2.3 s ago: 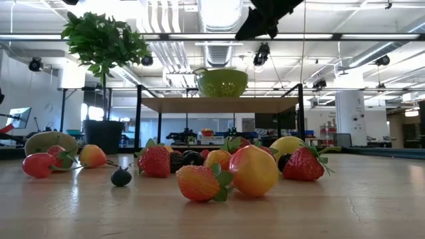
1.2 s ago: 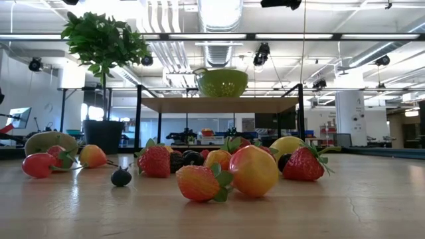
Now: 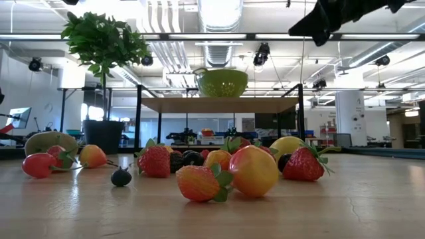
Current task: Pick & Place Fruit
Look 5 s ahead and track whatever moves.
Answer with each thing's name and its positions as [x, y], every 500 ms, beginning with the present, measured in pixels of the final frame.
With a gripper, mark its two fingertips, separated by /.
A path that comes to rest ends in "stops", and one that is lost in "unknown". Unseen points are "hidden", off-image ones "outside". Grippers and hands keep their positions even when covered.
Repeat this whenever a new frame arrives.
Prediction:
robot's right gripper: [288, 32]/[288, 33] [272, 27]/[272, 28] [266, 14]/[266, 17] [269, 17]/[269, 21] [258, 40]/[260, 45] [223, 53]/[226, 58] [213, 58]/[218, 64] [225, 59]/[230, 64] [235, 54]/[243, 59] [238, 60]/[250, 66] [236, 52]/[250, 59]

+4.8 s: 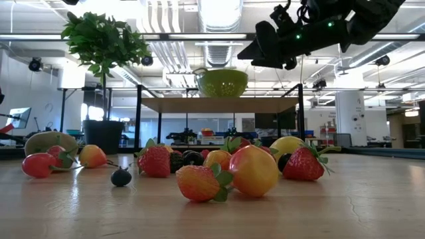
robot's right gripper: [237, 57]/[250, 64] [242, 64]/[256, 71] [224, 44]/[231, 53] [199, 43]/[206, 52] [207, 30]/[212, 40] [207, 25]/[210, 37] [217, 24]/[217, 43] [245, 76]/[247, 88] [245, 111]/[247, 115] [235, 138]/[239, 138] [233, 157]/[239, 154]

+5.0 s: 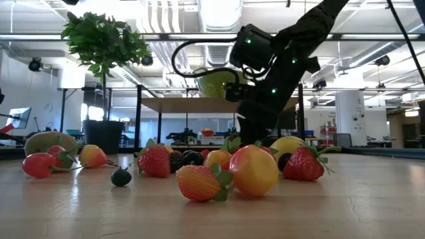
round red fruit: hidden hidden hidden [240, 140] [227, 90] [220, 49] [227, 52] [236, 68] hidden hidden hidden
robot's right gripper: [233, 157]/[239, 154] [228, 153]/[235, 151] [230, 154]/[235, 152] [230, 153]/[234, 152] [218, 94]/[221, 101] [209, 24]/[212, 32] [223, 58]/[229, 62] [229, 69]/[235, 72] [231, 72]/[237, 76] [230, 72]/[238, 76] [223, 43]/[228, 52]

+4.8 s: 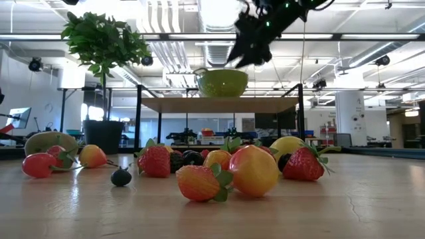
yellow lemon: [288, 151] [288, 151] [288, 151] [288, 151] [288, 151] [288, 151] [288, 151] [288, 151] [279, 134] [257, 91] [236, 47]
robot's right gripper: [226, 60]/[234, 67] [234, 28]/[234, 39] [273, 36]/[267, 49] [283, 65]/[278, 74] [285, 97]/[280, 105] [283, 126]/[279, 130] [285, 165]/[281, 162] [282, 167]/[278, 165] [280, 156]/[277, 156] [245, 74]/[243, 83] [218, 32]/[222, 38]

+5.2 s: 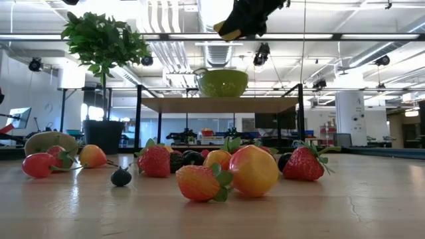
yellow lemon: [227, 30] [232, 56] hidden hidden hidden hidden hidden hidden hidden hidden hidden
robot's right gripper: [220, 34]/[225, 39] [223, 60]/[229, 64] [226, 80]/[233, 82] [227, 80]/[234, 83] [224, 77]/[235, 81] [211, 34]/[216, 42] [226, 25]/[223, 36] [237, 67]/[230, 75] [243, 99]/[233, 105] [237, 145]/[228, 143] [236, 161]/[228, 158]

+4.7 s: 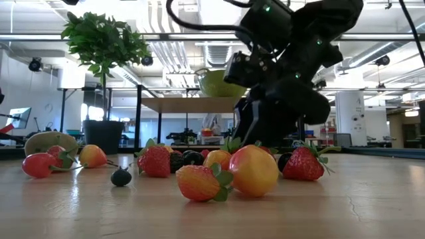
red strawberry with green leaves: [236, 152] [236, 152] [236, 151] [221, 102] [201, 42] [216, 49] [230, 66] hidden hidden hidden hidden
robot's right gripper: [237, 159]/[228, 155] [234, 166]/[228, 162] [231, 165]/[227, 163] [226, 144]/[222, 143] [196, 45]/[196, 49] [211, 55]/[214, 58] [227, 72]/[231, 74] [231, 75]/[235, 77] [231, 75]/[236, 78] [229, 72]/[235, 76] [228, 46]/[230, 51]

